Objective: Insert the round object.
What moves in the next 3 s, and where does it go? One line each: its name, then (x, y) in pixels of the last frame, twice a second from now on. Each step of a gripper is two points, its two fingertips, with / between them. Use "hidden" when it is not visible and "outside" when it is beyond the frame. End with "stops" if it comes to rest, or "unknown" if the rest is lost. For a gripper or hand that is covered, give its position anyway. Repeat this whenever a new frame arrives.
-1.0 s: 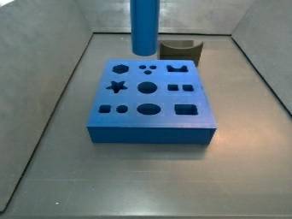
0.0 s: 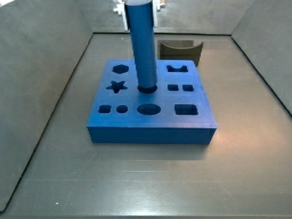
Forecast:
blue cylinder peg: (143, 46) (145, 55) (144, 64) (144, 66) (147, 65) (149, 66) (150, 68)
blue block with shaped holes: (151, 98) (151, 98) (151, 98) (152, 99) (156, 98) stops
robot gripper: (127, 30)/(156, 27) (129, 40)/(157, 37) (129, 52)/(156, 49) (130, 55)/(156, 52) (133, 55)/(160, 52) (135, 56)/(162, 54) (136, 57)/(162, 56)

